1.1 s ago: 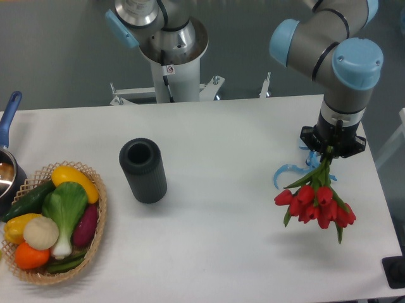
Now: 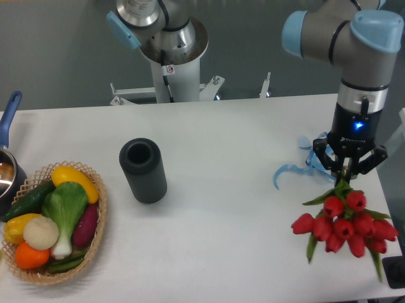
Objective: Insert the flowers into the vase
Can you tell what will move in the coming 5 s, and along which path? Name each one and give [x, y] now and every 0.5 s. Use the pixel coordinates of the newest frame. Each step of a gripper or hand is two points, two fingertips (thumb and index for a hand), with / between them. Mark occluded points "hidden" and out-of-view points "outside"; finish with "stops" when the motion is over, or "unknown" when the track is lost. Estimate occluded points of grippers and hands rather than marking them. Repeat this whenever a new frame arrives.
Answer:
red tulip bouquet: [346, 219] [315, 234] [227, 200] [161, 149] [127, 118] [97, 92] [101, 103] [107, 119] [113, 131] [124, 151] [125, 152]
gripper: [341, 186]/[341, 186] [304, 212]/[304, 212] [217, 188]/[217, 188] [154, 149]/[154, 149] [122, 117]/[122, 117] [115, 117]/[115, 117] [118, 125]/[118, 125] [123, 140]/[122, 139] [130, 151]/[122, 140] [151, 157]/[127, 131] [165, 155]/[139, 131]

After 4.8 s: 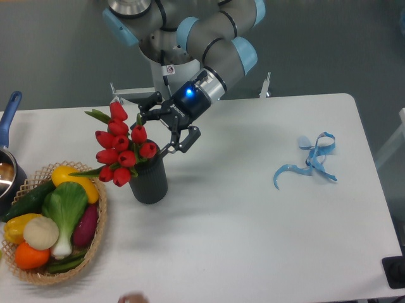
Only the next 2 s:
red tulip bouquet: [125, 152] [125, 152] [125, 150] [125, 186] [124, 203]
dark gray cylindrical vase: [144, 171] [144, 171] [144, 167] [145, 199] [146, 214]
human hand: [120, 301]/[137, 294] [128, 209]/[170, 196] [128, 185]/[167, 169] [133, 223]/[168, 204] outside
gripper: [158, 156]/[133, 131] [187, 151]/[158, 129] [267, 151]/[231, 136] [316, 156]/[279, 145] [331, 158]/[295, 150]

